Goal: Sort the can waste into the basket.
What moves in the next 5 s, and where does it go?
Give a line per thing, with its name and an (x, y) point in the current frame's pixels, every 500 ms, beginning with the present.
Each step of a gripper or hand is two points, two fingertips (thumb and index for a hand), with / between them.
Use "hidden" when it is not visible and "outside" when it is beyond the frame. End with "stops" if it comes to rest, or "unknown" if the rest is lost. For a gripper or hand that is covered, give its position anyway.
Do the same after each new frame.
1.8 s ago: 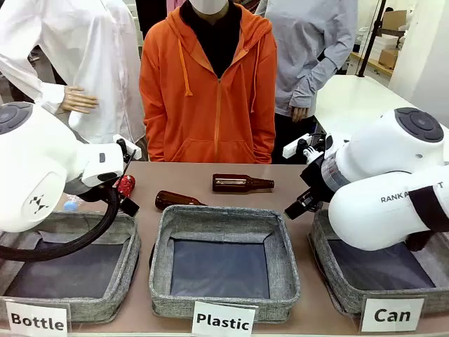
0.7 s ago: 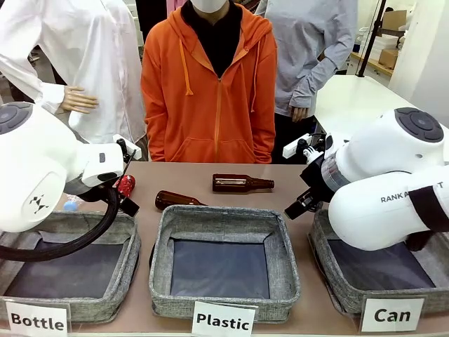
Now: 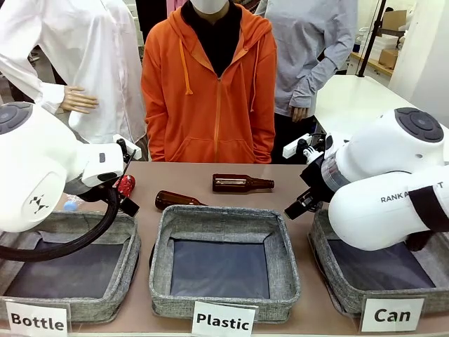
brown glass bottle: (182, 204) (182, 204) (182, 204) (182, 204) (182, 204) (182, 204) (182, 204) (180, 200) (170, 185) (140, 185) (66, 243)
hand on the left: outside outside outside outside outside outside (181, 155)/(177, 162) (184, 185)/(176, 194) (167, 176)/(156, 185) (137, 182)/(119, 190) (88, 235)/(48, 244)
robot's left gripper: (135, 215)/(110, 198) (154, 191)/(126, 182) (48, 134)/(41, 148) outside outside outside outside outside outside outside outside
robot's right gripper: (310, 197)/(287, 214) (297, 184)/(273, 195) (373, 158)/(358, 149) outside outside outside outside (426, 196)/(414, 206) (417, 195)/(406, 210) (385, 174)/(387, 193) (369, 157)/(380, 180)

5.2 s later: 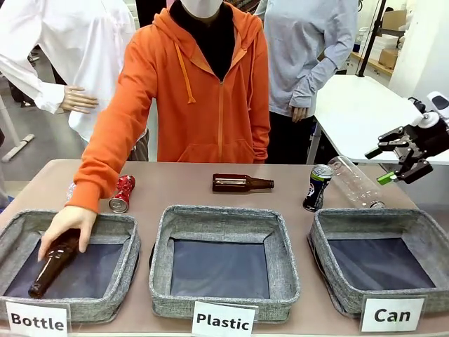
brown glass bottle: (55, 261) (74, 259) (87, 258) (94, 258) (93, 258) (91, 258) stops
brown glass bottle: (241, 183) (241, 183) (241, 183) (241, 183) (241, 183) (241, 183) (241, 183) (241, 183) (202, 187) (153, 192) (104, 196)
dented black can: (317, 187) (317, 187) (317, 187) (317, 187) (317, 187) (317, 187) (326, 172) (335, 156) (355, 168) (377, 187) (399, 206)
hand on the left: (83, 251)/(40, 259) (79, 237)/(54, 246) (157, 159)/(145, 168) (209, 131)/(206, 137) (208, 130)/(205, 136) (206, 131)/(204, 137) (217, 143)/(214, 149) (229, 155)/(224, 161) (198, 167)/(186, 172) (158, 178)/(136, 184) (118, 190)/(86, 196)
robot's right gripper: (365, 159)/(377, 181) (349, 160)/(360, 180) (331, 168)/(340, 185) (317, 176)/(326, 190) (309, 180)/(317, 194) (305, 185)/(311, 193) (304, 185)/(309, 192) (312, 170)/(312, 170) (371, 204)/(371, 204) (405, 244)/(405, 244) (395, 224)/(414, 241)

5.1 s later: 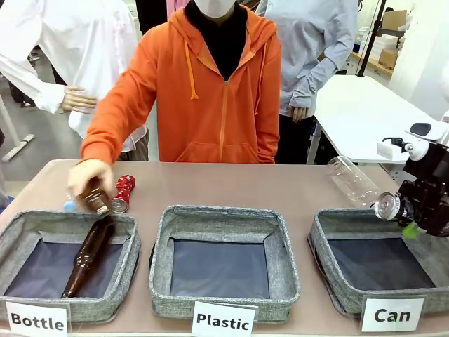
brown glass bottle: (89, 258) (90, 259) (95, 259) (102, 259) stops
brown glass bottle: (94, 197) (54, 249) (65, 261) (73, 262) stops
dented black can: (403, 210) (401, 234) (375, 268) stops
large clear plastic bottle: (356, 183) (356, 183) (356, 183) (356, 183) (356, 183) (356, 183) (356, 183) (356, 183) (356, 183) (354, 184) (319, 188)
hand on the left: (109, 192)/(76, 199) (76, 234)/(37, 241) (93, 221)/(72, 233) (170, 134)/(167, 144) (200, 124)/(198, 129) (198, 123)/(198, 128) (205, 123)/(205, 128) (220, 124)/(219, 129) (223, 125)/(223, 130) (224, 127)/(224, 132) (221, 128)/(221, 133)
hand on the right: outside outside outside outside outside outside outside (250, 160)/(255, 164) (295, 156)/(304, 163) (329, 178)/(359, 176) (301, 180)/(328, 180)
robot's left gripper: outside outside outside outside outside outside outside outside outside (76, 175)/(40, 189) (85, 141)/(53, 161)
robot's right gripper: (397, 229)/(408, 240) (398, 222)/(417, 240) (397, 218)/(416, 235) (368, 190)/(383, 204) (337, 155)/(361, 149) (354, 156)/(379, 143) stops

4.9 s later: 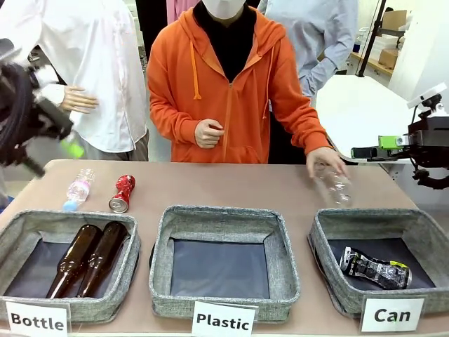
crushed red can: (122, 194) (122, 194) (122, 194) (122, 194) (122, 194) (122, 192) (123, 187) (108, 176) (63, 177) (28, 200) (30, 203)
large clear plastic bottle: (332, 183) (265, 208) (223, 237) (219, 257) stops
small plastic bottle with blue cap: (79, 190) (79, 190) (79, 190) (79, 190) (79, 190) (79, 190) (79, 190) (79, 190) (79, 190) (91, 193) (122, 201)
hand on the left: (222, 128)/(222, 133) (216, 127)/(216, 132) (209, 127)/(210, 132) (207, 127)/(208, 132) (210, 126)/(210, 132) (209, 126)/(209, 131) (204, 126)/(205, 132) (203, 126)/(204, 132) (184, 134)/(182, 142) (159, 150)/(152, 161) (174, 160)/(168, 172)
hand on the right: (311, 176)/(340, 174) (261, 195)/(282, 202) (228, 226)/(244, 236) (233, 212)/(243, 219) (251, 149)/(250, 155) outside outside outside outside outside outside
robot's left gripper: (79, 158)/(45, 176) (108, 117)/(79, 134) (126, 148)/(97, 159) (139, 178)/(110, 185) (138, 191)/(109, 192) (123, 198)/(122, 198) (125, 198)/(122, 198) (131, 176)/(122, 177) (80, 179)/(70, 177) (30, 220)/(31, 210) (70, 208)/(73, 197)

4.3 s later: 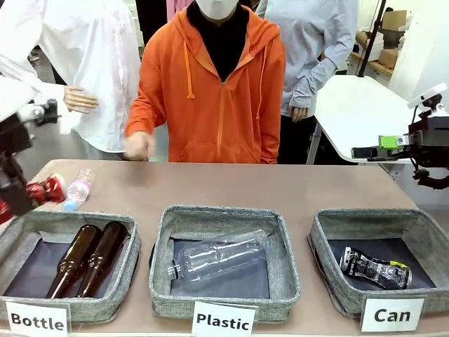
crushed red can: (27, 199) (29, 202) (32, 205) (34, 209) (36, 212) (38, 214) (49, 208) (116, 180) (239, 154) (318, 170) (341, 193)
large clear plastic bottle: (219, 256) (219, 258) (219, 259) (219, 261) (219, 262) (219, 266) (218, 270) stops
small plastic bottle with blue cap: (79, 190) (109, 198) (140, 206) (170, 215) (200, 223) (213, 236) (205, 247) stops
hand on the left: (152, 146)/(145, 156) (168, 156)/(162, 168) (184, 166)/(178, 179) (199, 176)/(195, 191) (215, 186)/(211, 203) (220, 168)/(220, 183) (210, 129)/(217, 140) (205, 125)/(213, 136) (205, 125)/(213, 135) (206, 125)/(214, 135) outside
robot's left gripper: (38, 211)/(35, 203) (34, 219)/(35, 208) (143, 203)/(146, 192) (101, 211)/(107, 199) (88, 215)/(95, 203) (88, 215)/(95, 203) (52, 233)/(61, 219) (116, 195)/(121, 183) (266, 172)/(265, 163) (345, 177)/(342, 169) (389, 246)/(387, 237)
robot's right gripper: (353, 154)/(379, 141) (353, 154)/(379, 141) (353, 154)/(379, 141) (353, 154)/(379, 141) (353, 154)/(379, 141) (353, 154)/(379, 141) (353, 154)/(379, 141) (353, 154)/(379, 141) (354, 154)/(381, 142) outside outside

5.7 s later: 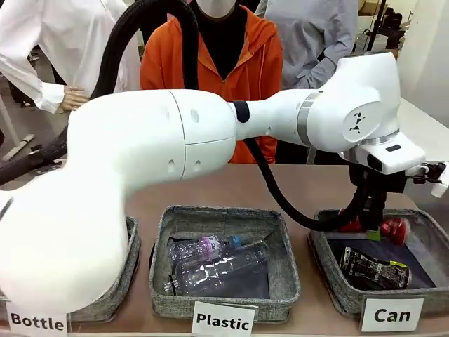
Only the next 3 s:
dented black can: (375, 268) (377, 271) (378, 274) stops
crushed red can: (373, 226) (374, 234) (375, 243) (375, 251) stops
robot's left gripper: (375, 242)/(383, 220) (379, 238)/(388, 214) (387, 197)/(393, 176) (337, 151)/(330, 139) (248, 142)/(238, 134) (115, 139)/(111, 149) (92, 141)/(93, 156)
robot's right gripper: outside outside outside (415, 177)/(414, 174) (367, 167)/(363, 164) (303, 146)/(308, 132) (304, 148)/(306, 133)

